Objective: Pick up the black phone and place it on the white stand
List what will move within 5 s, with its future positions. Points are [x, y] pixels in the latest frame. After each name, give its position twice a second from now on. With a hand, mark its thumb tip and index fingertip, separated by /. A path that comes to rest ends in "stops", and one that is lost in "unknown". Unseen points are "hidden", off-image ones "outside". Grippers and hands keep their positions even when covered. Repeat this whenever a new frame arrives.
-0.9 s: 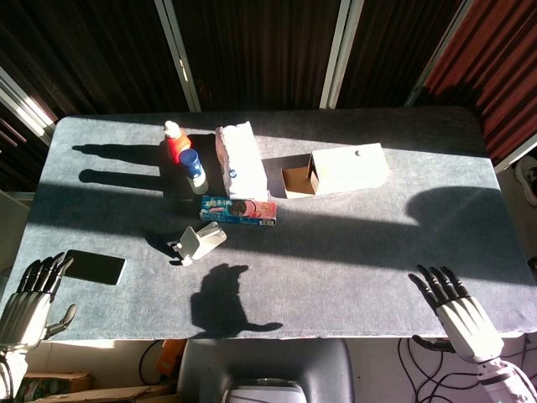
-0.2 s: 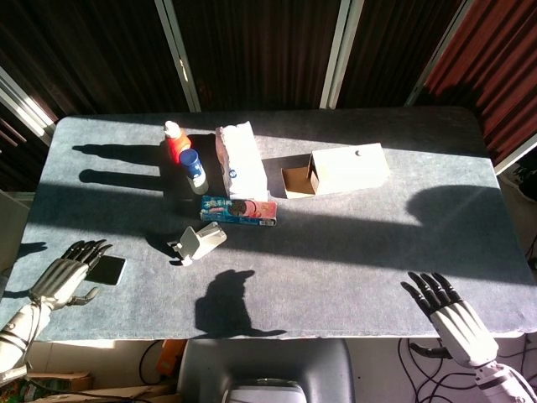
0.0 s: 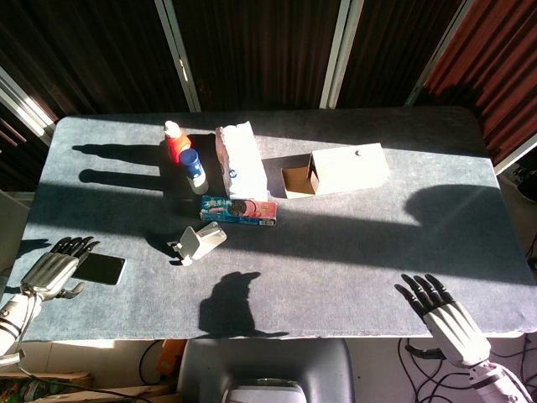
black phone: [94, 267] [94, 267] [94, 267] [95, 267] [97, 269] [98, 267] [103, 254] [127, 240] [165, 233] [177, 229] [183, 233]
left robot hand: [83, 283]/[99, 242] [99, 290]/[114, 249] [98, 286]/[113, 246] [99, 284]/[114, 250] [105, 285]/[114, 253] [109, 280]/[111, 249] [113, 265]/[111, 238] [134, 249]/[130, 227] [172, 245]/[166, 222] [185, 243]/[176, 218] [191, 245]/[180, 221]
right robot hand: [406, 347]/[395, 285] [402, 348]/[391, 287] [403, 347]/[392, 286] [403, 347]/[392, 285] [402, 348]/[391, 287] [401, 349]/[390, 288] [401, 350]/[389, 288] stops

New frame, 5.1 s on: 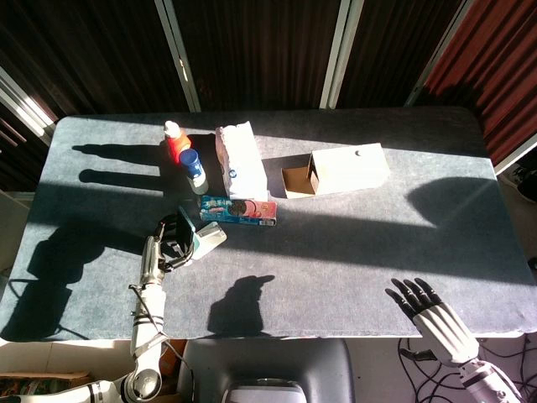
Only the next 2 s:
black phone: [185, 234] [187, 237] [188, 237] [191, 236] [198, 238]
left robot hand: [192, 245]/[181, 222] [194, 249]/[183, 224] [194, 251]/[183, 225] [196, 250]/[186, 227] [196, 248]/[192, 231]

